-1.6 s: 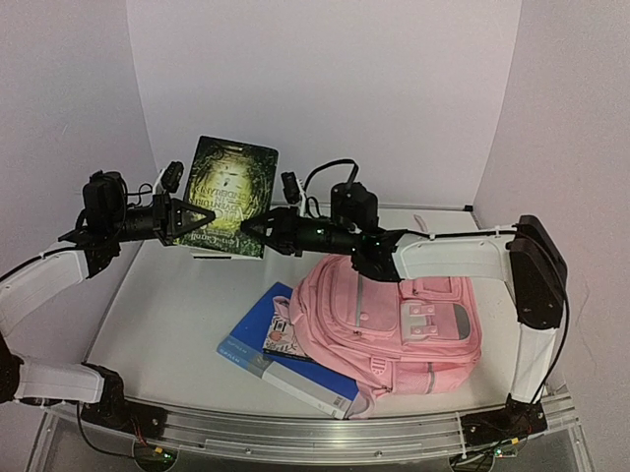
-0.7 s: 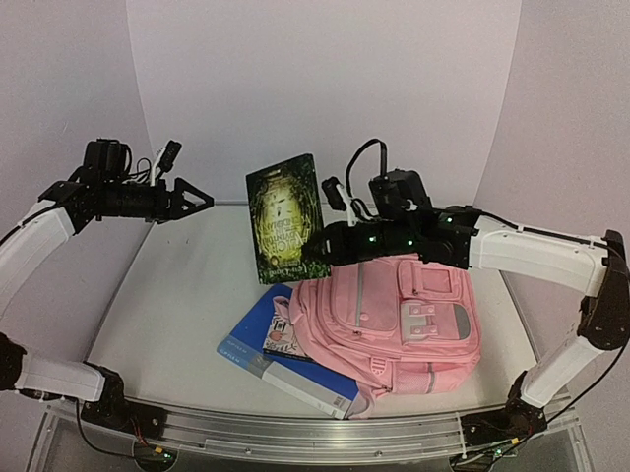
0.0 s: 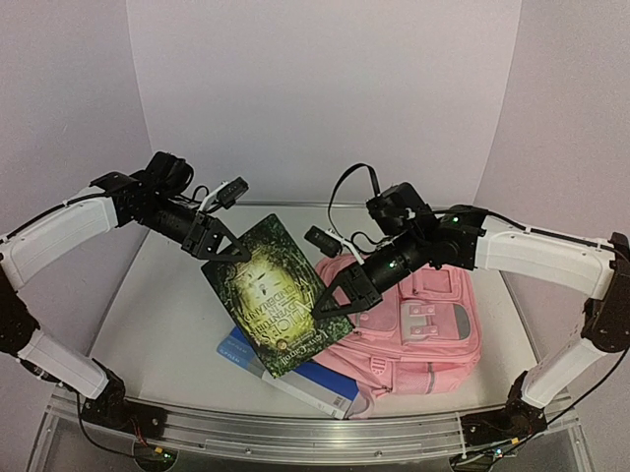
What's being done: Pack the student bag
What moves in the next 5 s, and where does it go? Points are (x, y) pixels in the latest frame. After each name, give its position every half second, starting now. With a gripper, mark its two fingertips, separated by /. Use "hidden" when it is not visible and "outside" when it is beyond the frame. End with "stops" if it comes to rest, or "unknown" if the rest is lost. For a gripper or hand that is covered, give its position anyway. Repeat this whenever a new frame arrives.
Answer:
green illustrated book: (277, 294) (255, 277) (236, 261) (235, 258) (246, 265) (283, 278) (317, 290) (347, 303) (360, 310) (369, 314) (372, 315)
robot's left gripper: (250, 257)/(250, 257) (250, 261)/(250, 261) (206, 238)/(208, 236) (204, 239)/(205, 237) (220, 247)/(222, 245) (251, 257)/(252, 254) (283, 273)/(285, 270) (320, 283)/(334, 273) (311, 299)/(327, 296) (338, 303)/(347, 301) (324, 295)/(340, 293)
robot's right gripper: (315, 313)/(316, 312) (312, 316)/(321, 307) (319, 299)/(355, 281) (333, 304)/(350, 295) (351, 278)/(353, 277) (364, 260)/(366, 260) (357, 263)/(360, 263) stops

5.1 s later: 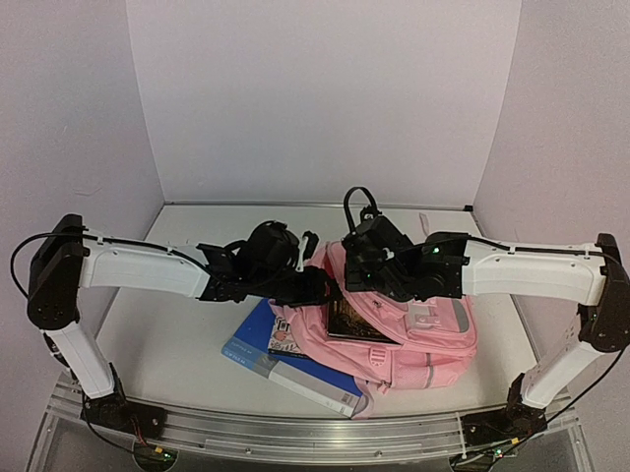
green illustrated book: (372, 315) (372, 315) (389, 317) (394, 323) hidden hidden hidden (388, 330) stops
pink backpack: (384, 318) (384, 318) (384, 318) (382, 324) (378, 328) stops
pink and black patterned book: (309, 331) (309, 331) (309, 331) (311, 339) (310, 356) (308, 360) (308, 361) (307, 363) stops
robot's left gripper: (323, 296)/(339, 294) (325, 320)/(339, 319) (347, 319)/(360, 318) (301, 286)/(326, 287) (301, 260)/(317, 256) (317, 268)/(328, 265) (311, 274)/(324, 271) (305, 276)/(316, 271) (313, 282)/(319, 276) (306, 285)/(310, 280) (302, 293)/(305, 291)
robot's right gripper: (356, 265)/(358, 265) (356, 265)/(358, 265) (357, 265)/(360, 265) (361, 284)/(363, 284) (351, 310)/(352, 310) (348, 313)/(349, 312) (348, 314)/(350, 313) (352, 311)/(354, 311) stops

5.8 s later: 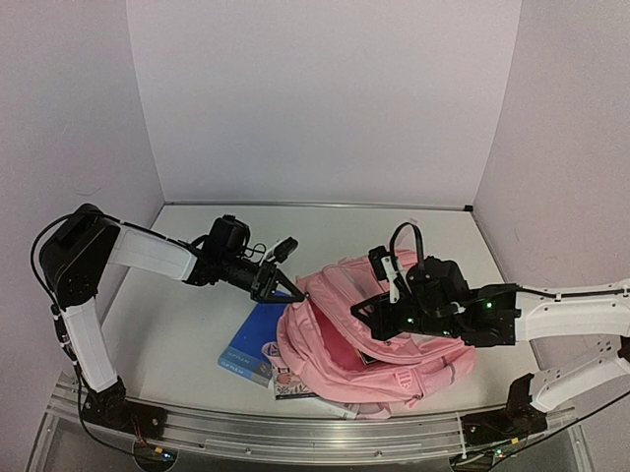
pink backpack: (374, 330) (369, 324) (364, 318) (359, 310) (356, 304) (354, 298) (352, 293) stops
large blue book: (306, 355) (302, 350) (298, 345) (294, 337) (292, 330) (291, 323) (290, 317) stops
pink and black patterned book: (307, 367) (303, 361) (300, 356) (295, 347) (293, 339) (291, 332) (290, 325) stops
robot's left gripper: (303, 299)/(303, 299) (303, 299)/(303, 299) (295, 293)/(295, 292) (289, 297)/(290, 296) (301, 313)/(302, 313) (315, 320)/(316, 319) (289, 306)/(304, 299) (268, 295)/(284, 286) (265, 297)/(281, 287) (268, 292)/(280, 285) (273, 289)/(276, 287)
robot's right gripper: (355, 308)/(357, 308) (351, 303)/(352, 303) (329, 306)/(331, 305) (324, 293)/(326, 293) (318, 286)/(320, 286) (313, 276)/(315, 276) (317, 252)/(339, 254) (303, 310)/(319, 311) (307, 316)/(319, 318) (312, 322)/(323, 324) (307, 321)/(317, 323)

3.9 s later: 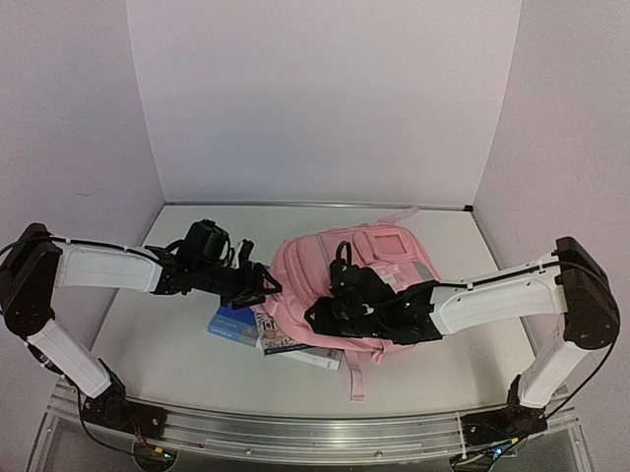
pink backpack: (351, 291) (351, 291) (351, 291) (349, 290) (345, 287) (342, 285) stops
large blue book: (289, 315) (289, 315) (289, 315) (286, 313) (280, 311) (275, 308) (269, 306) stops
pink and black patterned book: (289, 323) (289, 323) (289, 323) (286, 321) (282, 319) (277, 318) (273, 316) stops
robot's left gripper: (265, 298)/(280, 288) (268, 292)/(280, 285) (272, 290)/(276, 287) (273, 288)/(274, 287) (260, 280)/(261, 279) (250, 278)/(251, 277) (256, 260)/(257, 259) (245, 250)/(260, 240) (247, 269)/(265, 262) (302, 313)/(314, 312) (330, 341)/(338, 342)
robot's right gripper: (307, 316)/(319, 318) (311, 322)/(322, 324) (308, 322)/(318, 323) (311, 322)/(312, 322) (336, 321)/(337, 321) (362, 319)/(363, 319) (368, 302)/(385, 304) (346, 348)/(364, 350) (341, 352)/(353, 353) (339, 348)/(346, 349) (344, 347)/(345, 347)

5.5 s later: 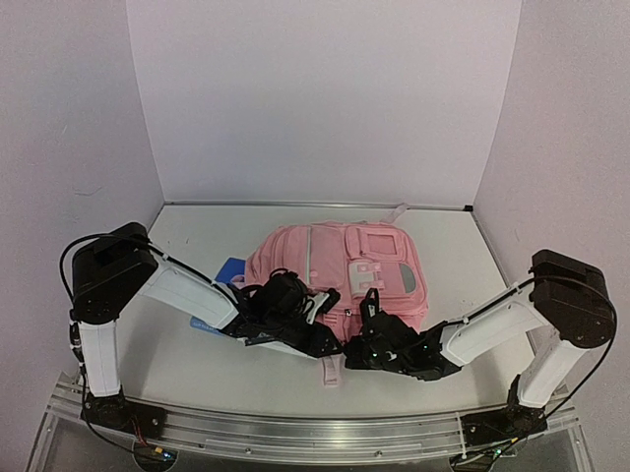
robot's left gripper: (332, 346)/(341, 349) (336, 345)/(342, 348) (336, 345)/(336, 345) (316, 330)/(316, 330) (328, 343)/(336, 345) (330, 343)/(343, 346) (331, 338)/(344, 342) (334, 336)/(342, 340) (341, 337)/(341, 338) (337, 336)/(337, 336) (332, 335)/(338, 336)
robot's right gripper: (345, 348)/(346, 348) (345, 347)/(346, 347) (346, 346)/(347, 346) (349, 346)/(350, 346) (351, 342)/(351, 342) (351, 342)/(351, 342) (349, 341)/(350, 341) (348, 341)/(349, 341) (349, 341)/(350, 342) (353, 338)/(363, 340) (346, 334)/(362, 340)

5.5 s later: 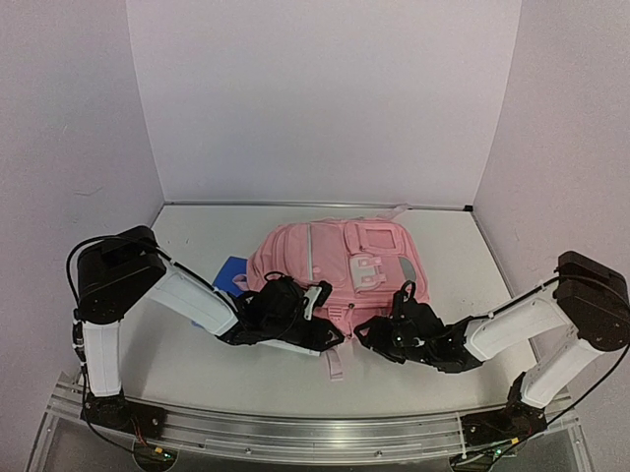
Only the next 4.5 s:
robot's left gripper: (331, 336)/(342, 338) (335, 335)/(342, 337) (338, 335)/(341, 336) (329, 331)/(331, 331) (295, 314)/(298, 314) (277, 309)/(279, 309) (277, 310)/(279, 310) (276, 310)/(279, 310) (276, 308)/(277, 309) (269, 299)/(271, 299)
robot's right gripper: (357, 329)/(372, 338) (358, 324)/(371, 334) (362, 325)/(371, 333) (372, 325)/(372, 325) (385, 317)/(385, 318) (378, 304)/(395, 309) (314, 279)/(336, 271) (285, 300)/(302, 286) (291, 298)/(297, 293) (299, 296)/(301, 295)

